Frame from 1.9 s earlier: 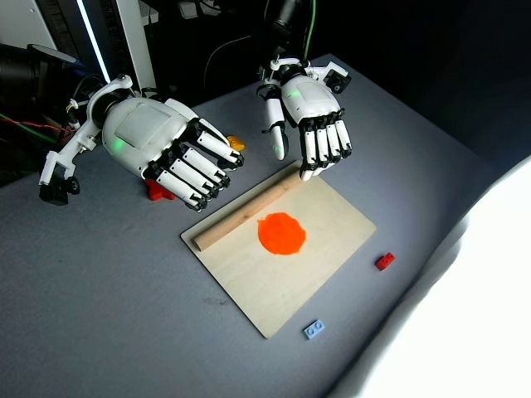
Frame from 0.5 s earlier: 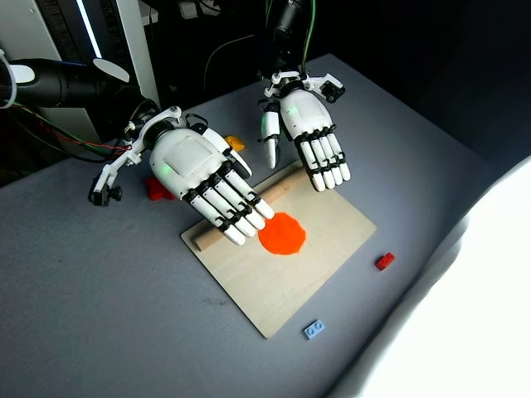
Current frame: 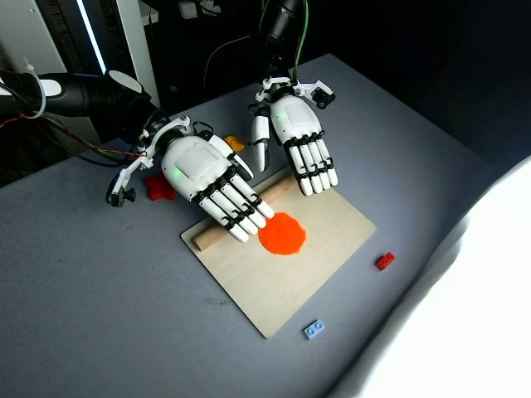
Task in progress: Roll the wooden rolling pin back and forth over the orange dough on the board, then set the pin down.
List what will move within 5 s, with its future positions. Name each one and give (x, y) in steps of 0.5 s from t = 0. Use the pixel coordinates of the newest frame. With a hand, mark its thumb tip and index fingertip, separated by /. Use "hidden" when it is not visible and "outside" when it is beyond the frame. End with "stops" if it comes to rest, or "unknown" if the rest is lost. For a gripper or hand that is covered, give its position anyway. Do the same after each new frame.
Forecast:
wooden rolling pin: (251, 208) (251, 208) (247, 204) (245, 202) (248, 205) (250, 208) (252, 214) (257, 220) (261, 225) (267, 230) (269, 232)
left robot hand: (251, 177)/(273, 216) (254, 174)/(275, 210) (250, 177)/(271, 212) (249, 181)/(271, 215) (254, 187)/(277, 221) (257, 193)/(280, 226) (261, 199)/(284, 234) (265, 205)/(291, 241) (270, 210)/(297, 246) (272, 217)/(299, 255) (268, 222)/(295, 262)
right robot hand: (261, 171)/(308, 195) (256, 171)/(301, 196) (258, 174)/(303, 200) (260, 178)/(305, 204) (262, 181)/(308, 207) (266, 187)/(313, 212) (268, 192)/(316, 216) (275, 196)/(322, 218) (279, 199)/(327, 222) (281, 204)/(329, 226) (282, 205)/(331, 227)

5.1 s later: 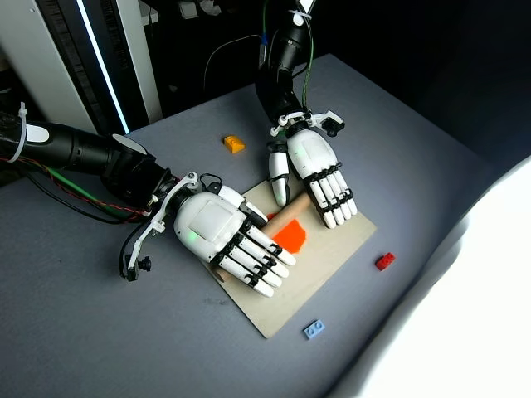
wooden rolling pin: (269, 232) (270, 233) (273, 237) (276, 240) (280, 244) (284, 249) (287, 253) (289, 257) (292, 260) (294, 263) (295, 265)
left robot hand: (267, 223)/(295, 263) (268, 225)/(297, 265) (271, 227)/(301, 268) (275, 229)/(306, 269) (279, 234)/(310, 276) (282, 239)/(314, 282) (285, 243)/(317, 287) (287, 247)/(320, 291) (290, 250)/(323, 296) stops
right robot hand: (282, 206)/(331, 227) (284, 208)/(335, 231) (287, 211)/(338, 234) (290, 214)/(341, 237) (293, 219)/(344, 242) (296, 224)/(348, 247) (298, 228)/(351, 251) (300, 231)/(353, 255) (302, 235)/(356, 259) (304, 238)/(358, 262) (305, 240)/(359, 265)

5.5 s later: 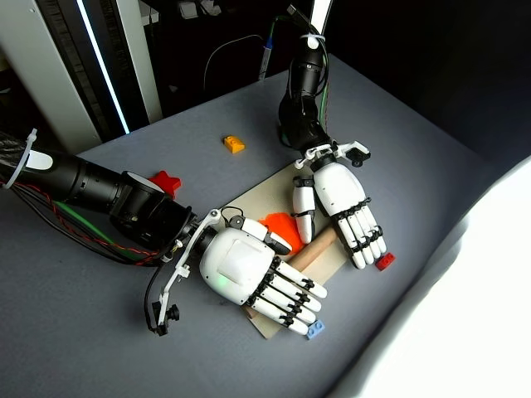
wooden rolling pin: (297, 267) (297, 267) (297, 267) (297, 267) (296, 268) (295, 266) (293, 265) (290, 261) (289, 258) (286, 255) (284, 252)
left robot hand: (291, 250)/(326, 294) (291, 248)/(325, 292) (288, 251)/(323, 295) (286, 250)/(321, 295) (284, 249)/(318, 293) (280, 244)/(313, 286) (279, 240)/(309, 282) (276, 237)/(304, 279) (274, 236)/(302, 278) (269, 235)/(297, 276) (267, 232)/(295, 272)
right robot hand: (307, 242)/(361, 268) (306, 242)/(359, 267) (306, 242)/(358, 268) (305, 241)/(357, 268) (304, 240)/(356, 268) (304, 239)/(353, 268) (301, 235)/(347, 265) (298, 230)/(341, 259) (296, 225)/(339, 255) (297, 221)/(339, 251) (296, 218)/(338, 248)

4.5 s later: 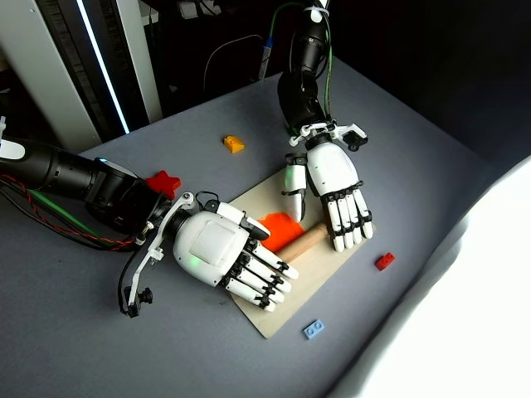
wooden rolling pin: (286, 255) (284, 252) (282, 249) (278, 245) (277, 242) (275, 239) (271, 231) (268, 226) (267, 225) (263, 216) (260, 210)
left robot hand: (269, 235)/(297, 276) (267, 232)/(295, 272) (265, 228)/(292, 268) (261, 223)/(289, 263) (260, 221)/(288, 260) (262, 218)/(289, 257) (257, 207)/(286, 244) (254, 201)/(283, 236) (255, 203)/(284, 238) (250, 199)/(279, 231) (249, 199)/(277, 232)
right robot hand: (297, 221)/(339, 251) (296, 218)/(338, 248) (295, 215)/(336, 244) (293, 212)/(334, 241) (292, 210)/(331, 238) (288, 206)/(327, 235) (283, 201)/(321, 232) (279, 198)/(317, 230) (275, 192)/(313, 224) (271, 187)/(309, 219) (271, 185)/(308, 217)

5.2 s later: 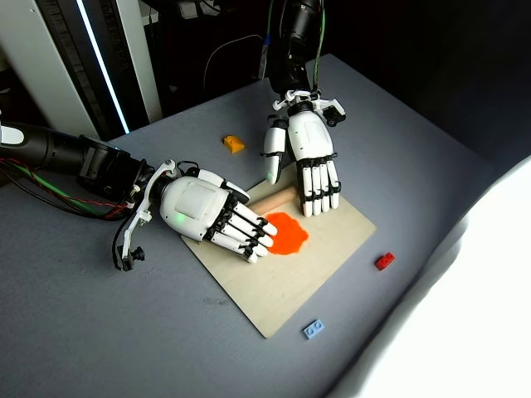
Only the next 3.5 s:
left robot hand: (248, 199)/(276, 232) (247, 198)/(276, 231) (246, 198)/(276, 230) (245, 197)/(275, 229) (250, 192)/(283, 224) (255, 188)/(290, 220) (251, 178)/(291, 217) (237, 169)/(274, 223)
right robot hand: (271, 184)/(308, 216) (269, 183)/(307, 215) (267, 182)/(306, 213) (265, 181)/(304, 211) (268, 180)/(311, 211) (271, 180)/(317, 211) (285, 170)/(339, 205) (276, 159)/(311, 202)

